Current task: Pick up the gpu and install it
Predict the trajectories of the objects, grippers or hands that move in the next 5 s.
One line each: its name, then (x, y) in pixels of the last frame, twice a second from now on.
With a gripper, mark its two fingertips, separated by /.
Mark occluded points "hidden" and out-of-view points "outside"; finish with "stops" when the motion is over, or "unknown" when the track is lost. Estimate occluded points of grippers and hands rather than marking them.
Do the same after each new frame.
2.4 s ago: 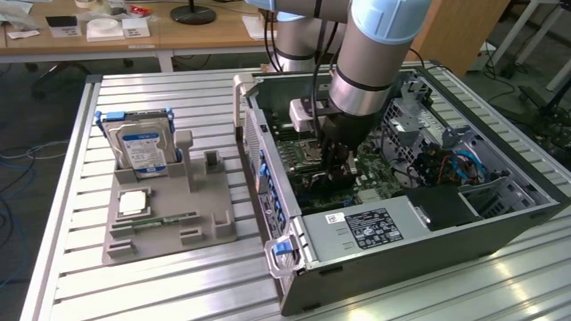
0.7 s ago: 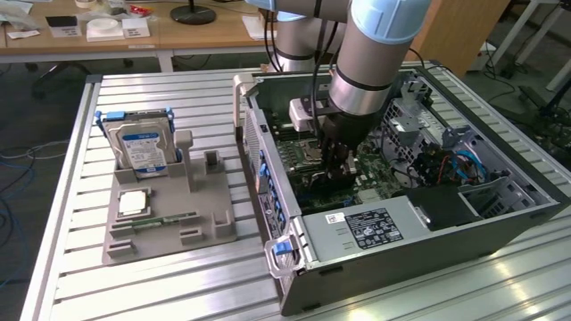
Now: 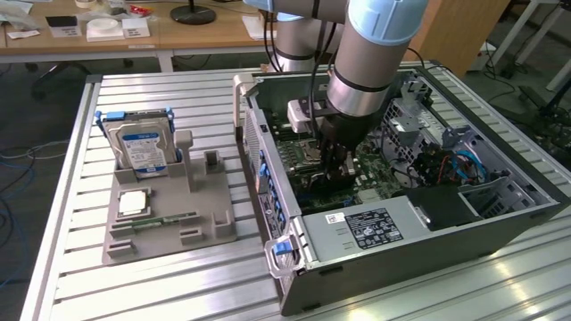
gripper: (323, 173)/(326, 180) (322, 174)/(325, 181) (322, 174)/(325, 181) (322, 173)/(325, 181) (321, 169)/(327, 185) (320, 166)/(328, 187) (320, 165)/(329, 186) (321, 161)/(330, 182) (322, 158)/(331, 179) (323, 154)/(332, 175) (324, 151)/(333, 172)

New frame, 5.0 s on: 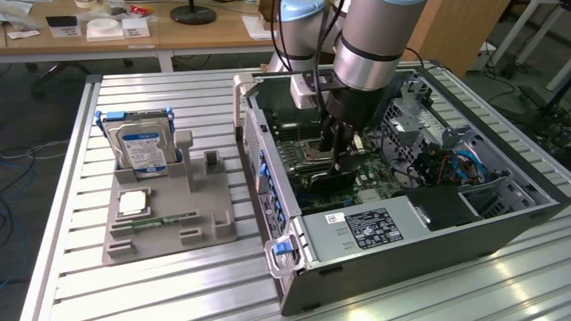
gripper: (324, 151)/(333, 172) (325, 150)/(334, 171) (325, 150)/(334, 171) (325, 149)/(334, 170) (325, 149)/(334, 170) (325, 149)/(334, 170) (326, 150)/(333, 169) (327, 154)/(332, 166) (329, 159)/(329, 161) stops

